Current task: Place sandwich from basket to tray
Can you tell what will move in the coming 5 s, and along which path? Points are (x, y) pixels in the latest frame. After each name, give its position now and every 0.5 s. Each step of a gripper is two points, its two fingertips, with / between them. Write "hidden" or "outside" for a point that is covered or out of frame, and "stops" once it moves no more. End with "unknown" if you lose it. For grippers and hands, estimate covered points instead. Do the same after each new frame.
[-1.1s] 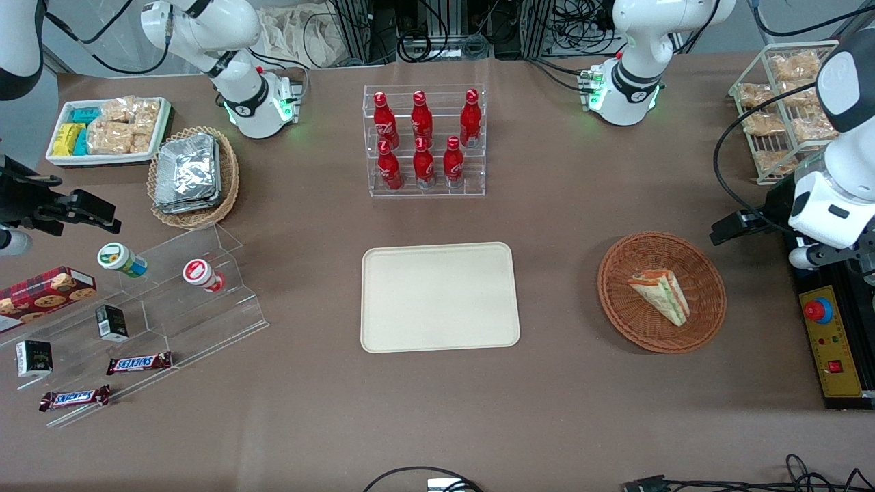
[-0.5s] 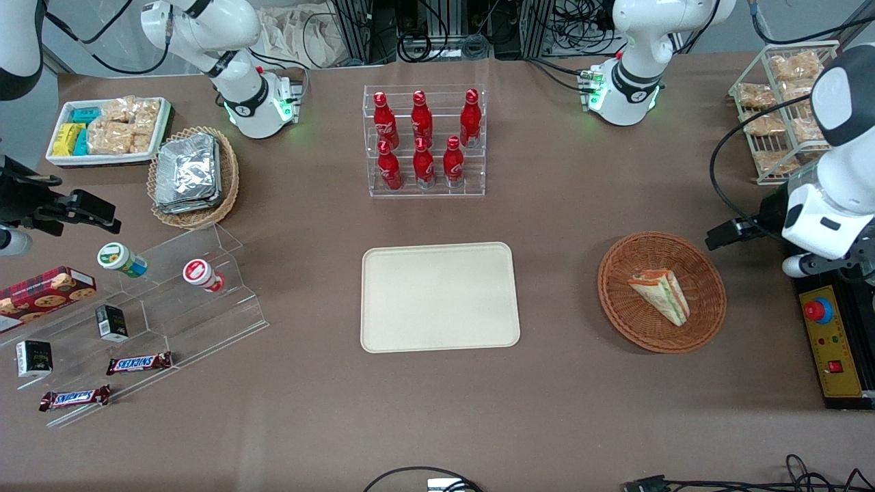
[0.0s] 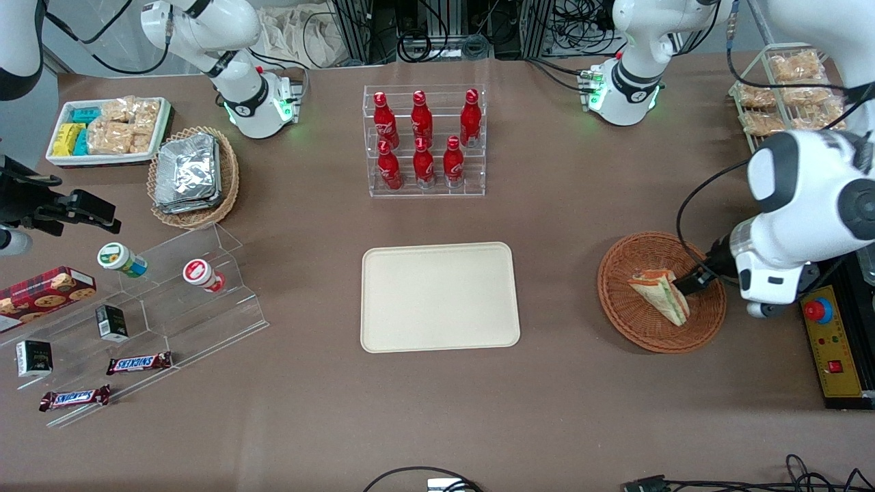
wrapped triangular sandwich: (662, 294) (662, 294) (662, 294) (672, 296) (691, 298) (637, 301) (536, 302) (496, 301) (492, 298) stops
gripper: (677, 282)/(708, 256) (652, 293)/(675, 266) (646, 288)/(665, 266) (653, 287)/(661, 277) (679, 284)/(686, 279) (620, 277)/(630, 274) (527, 273)/(537, 273) (495, 274)/(503, 275) (489, 278)/(495, 278) (480, 279)/(502, 279) (486, 275)/(525, 273)

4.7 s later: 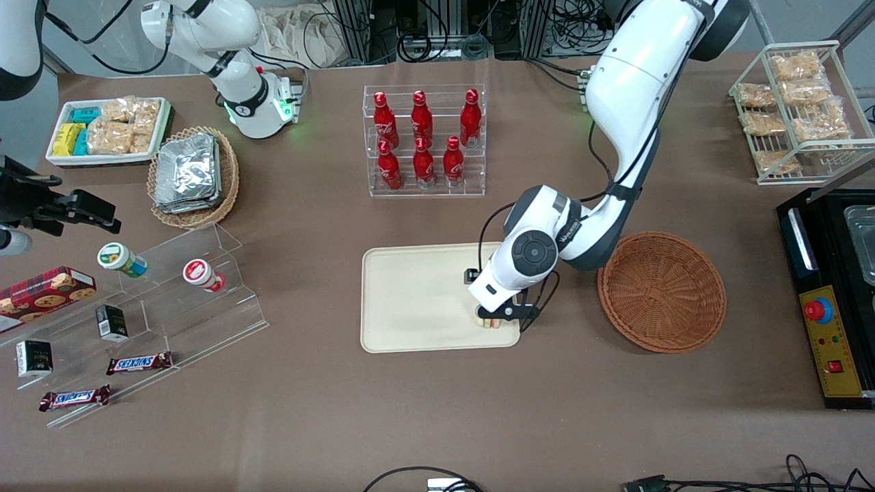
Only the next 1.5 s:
gripper: (475, 281)/(508, 281) (511, 272)/(552, 269) (556, 231)/(598, 227) (657, 231)/(701, 220)

